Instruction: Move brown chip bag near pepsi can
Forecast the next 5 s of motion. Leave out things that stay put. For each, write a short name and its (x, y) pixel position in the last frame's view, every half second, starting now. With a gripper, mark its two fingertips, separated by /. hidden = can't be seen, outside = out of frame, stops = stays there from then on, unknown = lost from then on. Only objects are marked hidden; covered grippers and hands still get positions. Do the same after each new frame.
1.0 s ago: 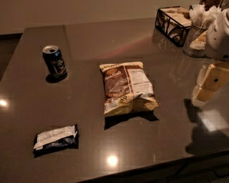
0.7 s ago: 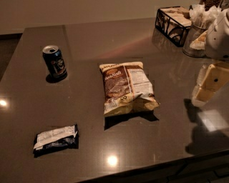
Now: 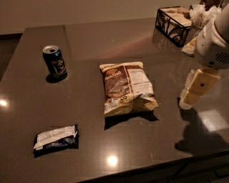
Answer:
brown chip bag: (128, 89) (128, 89) (128, 89) (128, 89) (128, 89) (125, 84) (123, 79) (114, 77) (104, 75) (97, 74) (92, 73)
robot gripper: (184, 107)/(183, 50) (170, 110)/(174, 57) (156, 116)/(165, 66) (146, 117)/(156, 72) (138, 115)/(147, 77) (136, 103)/(141, 80) (134, 91)/(135, 84) (123, 86)/(124, 80) (112, 81)/(113, 76) (104, 78)/(106, 74) (99, 76)/(100, 71)

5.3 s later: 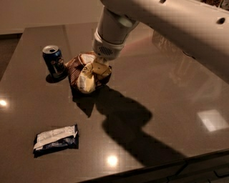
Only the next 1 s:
robot gripper: (95, 74)/(96, 70) (92, 79)/(96, 65) (89, 84)/(95, 60)

